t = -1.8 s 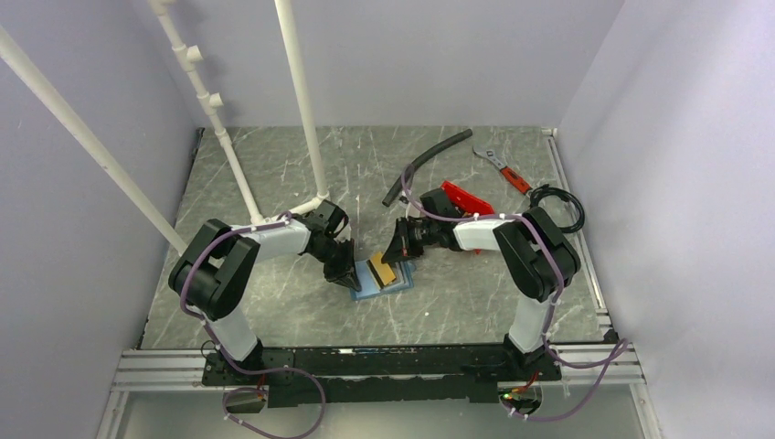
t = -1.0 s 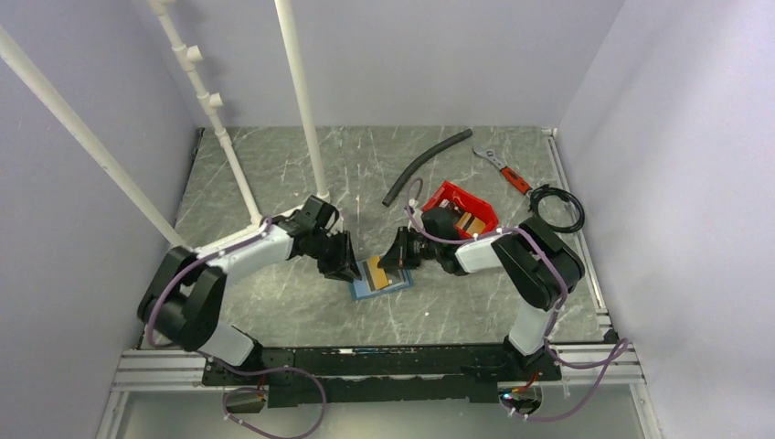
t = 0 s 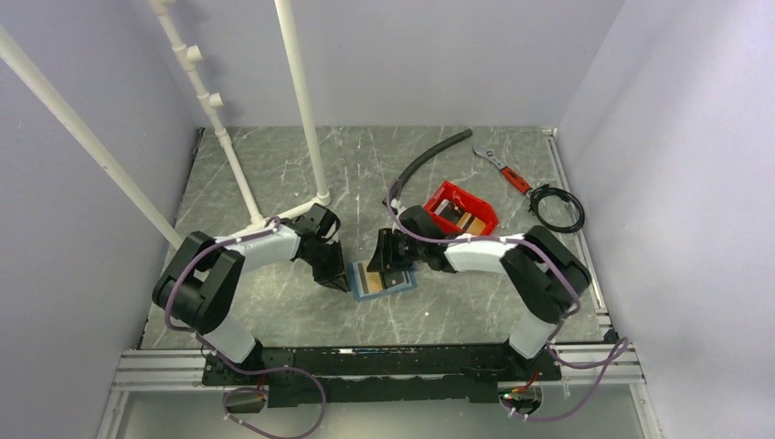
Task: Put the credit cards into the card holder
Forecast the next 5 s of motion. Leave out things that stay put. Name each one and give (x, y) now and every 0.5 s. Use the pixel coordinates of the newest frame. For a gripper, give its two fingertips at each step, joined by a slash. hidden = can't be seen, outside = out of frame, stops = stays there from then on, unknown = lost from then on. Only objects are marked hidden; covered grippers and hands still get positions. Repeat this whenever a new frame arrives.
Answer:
blue card holder: (383, 278) (385, 276) (393, 273) stops
robot's left gripper: (347, 289)/(348, 288) (346, 282)/(356, 278) (378, 264)/(383, 261) (397, 262)/(400, 261) (400, 260)/(400, 260) (400, 261)/(400, 261) (400, 261)/(400, 261) (401, 261)/(401, 261) (401, 261)/(401, 261) (397, 260)/(398, 260) (392, 261)/(392, 261)
robot's right gripper: (369, 268)/(378, 268) (397, 270)/(404, 268) (394, 267)/(401, 265) (417, 269)/(434, 267) (419, 268)/(427, 266) (413, 261)/(422, 259) (418, 260)/(418, 260) (413, 261)/(413, 261) (405, 264)/(405, 264) (400, 263)/(400, 263) (396, 263)/(396, 263)

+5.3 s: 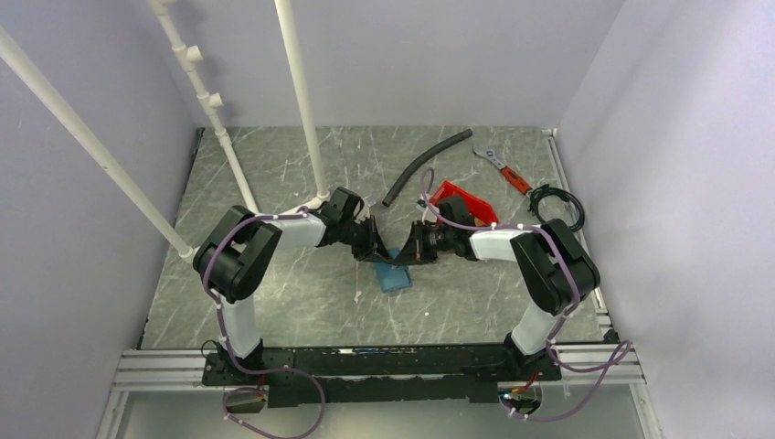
blue card holder: (392, 270) (392, 270) (392, 270) (391, 271) (389, 273) (381, 277) stops
robot's left gripper: (392, 261)/(392, 261) (392, 261)/(392, 261) (384, 253)/(384, 252) (385, 262)/(385, 262) (385, 263)/(385, 263) (385, 264)/(385, 264) (371, 279)/(371, 279) (374, 282)/(374, 282) (374, 283)/(374, 283) (374, 283)/(374, 283) (361, 292)/(361, 292)
robot's right gripper: (394, 263)/(394, 263) (394, 263)/(394, 263) (394, 264)/(394, 264) (393, 264)/(393, 264) (390, 267)/(390, 267) (385, 272)/(385, 272) (379, 273)/(379, 273) stops

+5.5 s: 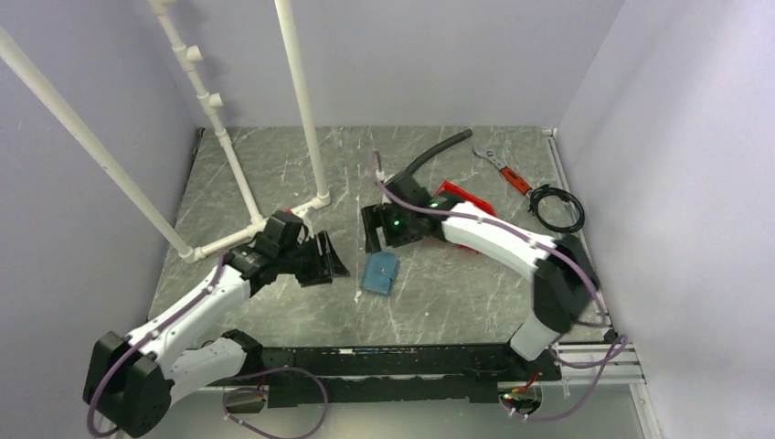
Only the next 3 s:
blue card holder: (380, 273) (380, 273) (381, 272) (368, 253) (359, 185) (352, 161) (354, 160)
black corrugated hose: (423, 161) (423, 161) (423, 161) (423, 161) (434, 147) stops
robot's left gripper: (332, 278)/(348, 272) (342, 254)/(369, 246) (365, 276)/(376, 271) (336, 262)/(362, 252) (277, 253)/(308, 243) (248, 232)/(284, 226) (191, 172)/(232, 174)
robot's right gripper: (369, 248)/(395, 241) (412, 224)/(444, 215) (389, 285)/(408, 287) (373, 272)/(380, 274) (358, 194)/(365, 196) (354, 174)/(379, 173) (506, 113)/(553, 108)

